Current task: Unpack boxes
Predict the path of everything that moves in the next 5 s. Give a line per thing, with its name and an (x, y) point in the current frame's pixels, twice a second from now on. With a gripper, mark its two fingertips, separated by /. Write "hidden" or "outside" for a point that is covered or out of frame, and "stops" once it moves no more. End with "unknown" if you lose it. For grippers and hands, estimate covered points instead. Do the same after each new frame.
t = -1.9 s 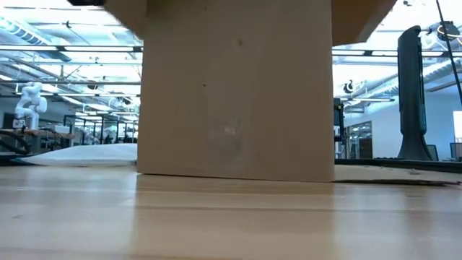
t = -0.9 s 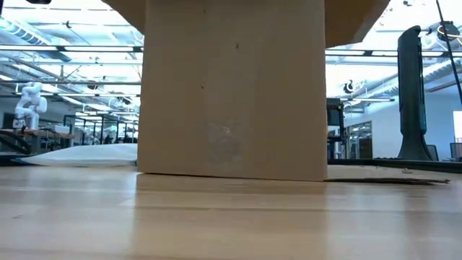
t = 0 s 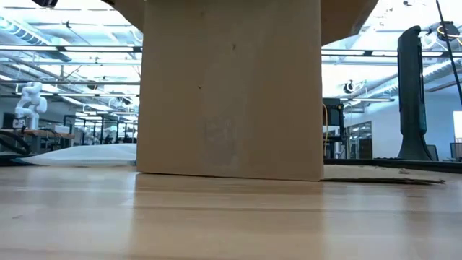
brown cardboard box: (230, 81) (267, 71) (303, 60) (309, 60) (287, 74) (291, 88) (301, 90) (303, 90) (294, 93) (275, 100) (271, 103)

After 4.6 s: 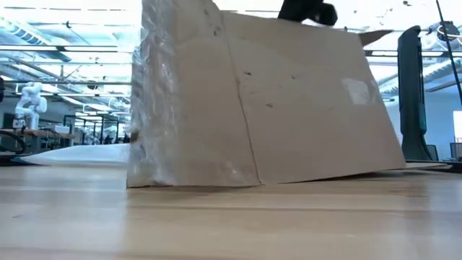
brown cardboard box: (271, 101) (271, 103) (271, 105) (253, 90) (248, 87) (247, 88) (249, 94) (233, 92) (221, 90) (224, 88) (215, 87)
clear bubble wrap: hidden hidden (261, 114) hidden hidden (263, 127) (297, 123) hidden hidden hidden hidden
right gripper: (276, 30)/(284, 33) outside outside outside outside outside outside outside (313, 11)/(318, 0) outside (363, 38)/(375, 23)

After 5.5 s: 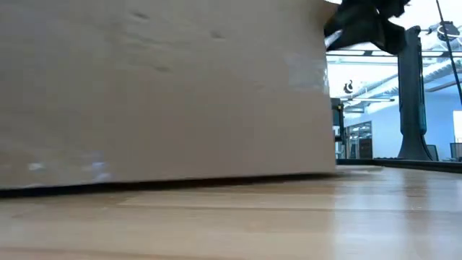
brown cardboard box: (170, 81) (152, 74) (170, 71) (180, 69) (180, 69) (187, 69) (234, 72) (227, 65) (242, 74) (244, 74) (247, 76)
right gripper: (326, 51)/(323, 35) outside outside (375, 34)/(375, 16) (394, 17)/(395, 7) (410, 1)/(411, 0) outside outside outside outside outside

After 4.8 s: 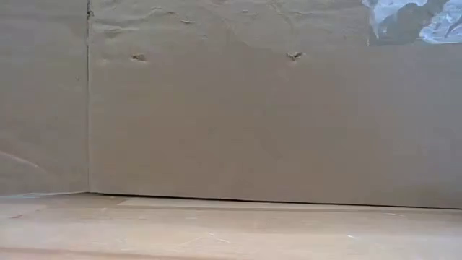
brown cardboard box: (247, 76) (246, 76) (240, 75) (235, 75) (235, 83) (235, 91) (235, 100) (238, 113) (238, 117) (238, 126) (241, 145)
left gripper: outside outside outside outside outside outside (226, 103)/(231, 103) (227, 123)/(233, 123) (226, 103)/(231, 102) (219, 56)/(223, 55) (196, 68)/(200, 68)
right gripper: outside outside outside outside outside outside outside outside outside (289, 126)/(296, 126) (306, 150)/(313, 150)

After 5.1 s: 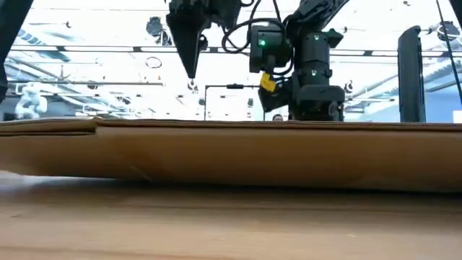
brown cardboard box: (242, 150) (242, 142) stops
left gripper: (190, 78)/(194, 78) (199, 44)/(203, 44) outside outside (157, 6)/(162, 10) (148, 21)/(154, 32) (143, 17)/(149, 33) (108, 3)/(118, 16) (100, 13)/(112, 28) stops
right gripper: (312, 157)/(319, 157) (297, 85)/(302, 85) (300, 4)/(302, 0) outside outside (362, 23)/(366, 13) (359, 24)/(362, 14) (380, 8)/(379, 3) (405, 15)/(402, 3) (404, 17)/(401, 5) (403, 19)/(399, 7)

